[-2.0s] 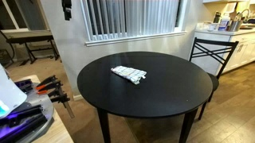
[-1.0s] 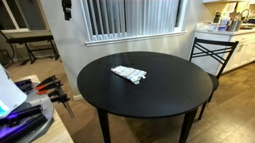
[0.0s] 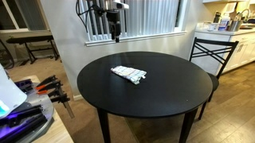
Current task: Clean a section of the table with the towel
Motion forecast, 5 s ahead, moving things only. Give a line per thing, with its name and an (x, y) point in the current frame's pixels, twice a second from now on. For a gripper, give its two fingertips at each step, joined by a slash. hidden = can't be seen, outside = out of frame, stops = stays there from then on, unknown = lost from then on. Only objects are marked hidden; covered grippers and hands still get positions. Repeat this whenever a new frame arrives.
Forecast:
white plaid towel: (130, 74) (130, 74) (130, 74) (130, 74) (130, 74) (130, 74) (130, 74) (132, 74) (135, 73) stops
gripper: (117, 42)/(114, 40) (120, 51)/(118, 47) (122, 51)/(119, 47) (131, 61)/(129, 57) (130, 69)/(129, 66) (130, 71)/(129, 68) (132, 71)/(130, 68) (139, 78)/(135, 75) (141, 78)/(138, 76) (141, 77)/(141, 77) (141, 76)/(141, 75)

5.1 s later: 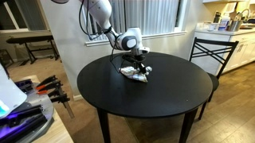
white plaid towel: (136, 73) (134, 74) (132, 74) (131, 74) (125, 72) (115, 69) (111, 68) (128, 74) (145, 84) (138, 78) (123, 70)
gripper: (141, 75)/(140, 75) (138, 75)/(138, 75) (138, 77)/(135, 76) (137, 76)/(136, 75) (131, 73)/(131, 73) (115, 68)/(115, 68) (114, 68)/(113, 68) (133, 74)/(132, 74) (150, 87)/(150, 87) (143, 80)/(143, 79) (126, 70)/(126, 70)

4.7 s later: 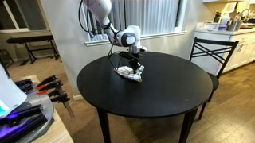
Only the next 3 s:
white plaid towel: (130, 73) (117, 68) (115, 68) (124, 73) (133, 79) (132, 79) (130, 80)
gripper: (135, 74)/(135, 74) (122, 69)/(121, 69) (120, 69)/(120, 69) (130, 74)/(130, 74) (138, 80)/(138, 80) (138, 82)/(136, 81) (137, 83)/(132, 79)

